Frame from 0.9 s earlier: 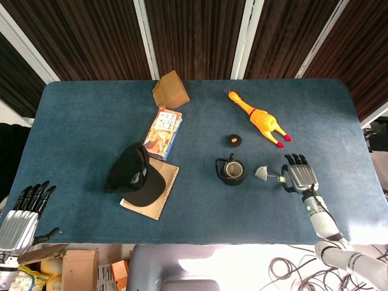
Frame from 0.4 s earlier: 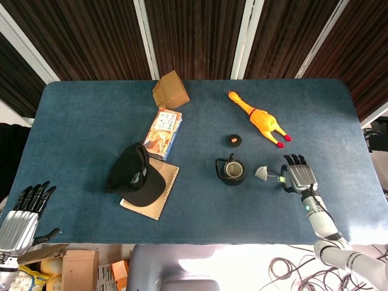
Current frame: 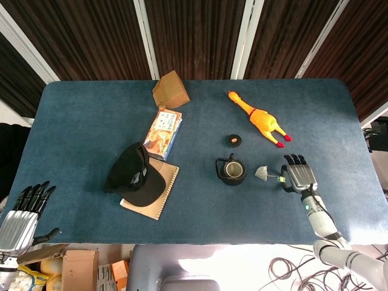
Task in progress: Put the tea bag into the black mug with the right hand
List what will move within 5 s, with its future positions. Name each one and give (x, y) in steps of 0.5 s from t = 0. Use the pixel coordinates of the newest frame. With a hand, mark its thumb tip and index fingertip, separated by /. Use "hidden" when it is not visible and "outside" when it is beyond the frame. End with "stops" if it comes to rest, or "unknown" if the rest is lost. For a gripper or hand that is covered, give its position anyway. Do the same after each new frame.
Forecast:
white tea bag with green tag: (263, 173) (263, 173) (263, 173) (263, 173) (260, 174) (248, 166) (235, 166) (233, 169) stops
right robot hand: (283, 181)/(282, 176) (283, 182)/(282, 177) (282, 178)/(282, 173) (279, 170)/(279, 166) (271, 161)/(271, 156) (256, 153)/(256, 148) (246, 154)/(246, 149) (253, 166)/(252, 161) (265, 178)/(264, 174) (268, 186)/(263, 169) (253, 180)/(247, 164)

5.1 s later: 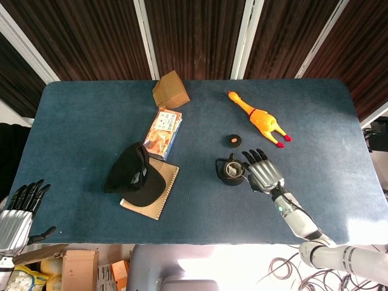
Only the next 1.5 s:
right robot hand: (250, 178)/(244, 164) (243, 179)/(235, 166) (242, 180)/(234, 167) (244, 178)/(237, 164)

